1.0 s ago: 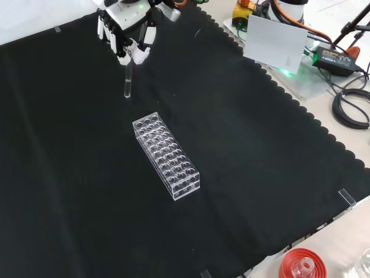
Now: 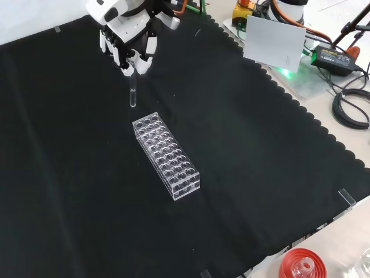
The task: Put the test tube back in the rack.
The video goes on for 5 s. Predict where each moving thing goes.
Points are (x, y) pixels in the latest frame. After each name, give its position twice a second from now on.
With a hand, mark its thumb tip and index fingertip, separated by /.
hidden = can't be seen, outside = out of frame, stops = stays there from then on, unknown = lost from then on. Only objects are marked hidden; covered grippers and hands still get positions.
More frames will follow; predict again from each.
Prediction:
clear glass test tube: (133, 84) (134, 89) (137, 97) (139, 99) (140, 102) (140, 103) (139, 104) (137, 106) (137, 106) (138, 108) (138, 111)
white five-fingered robot hand: (139, 70)/(129, 72) (139, 75)/(128, 78) (141, 83)/(131, 86) (142, 85)/(132, 89) (144, 88)/(134, 92) (144, 90)/(133, 94) (143, 92)/(132, 95) (142, 93)/(131, 97) (142, 94)/(132, 98) (143, 96)/(133, 99) (143, 99)/(133, 103)

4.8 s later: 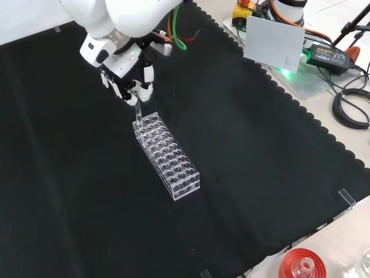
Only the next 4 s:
clear glass test tube: (138, 111) (138, 112) (137, 114) (137, 117) (138, 121) stops
white five-fingered robot hand: (143, 98)/(133, 102) (143, 101)/(132, 104) (142, 103)/(131, 107) (141, 106)/(131, 110) (142, 110)/(132, 114) (144, 112)/(134, 117) (144, 113)/(135, 117) (145, 114)/(134, 120) (149, 110)/(114, 123)

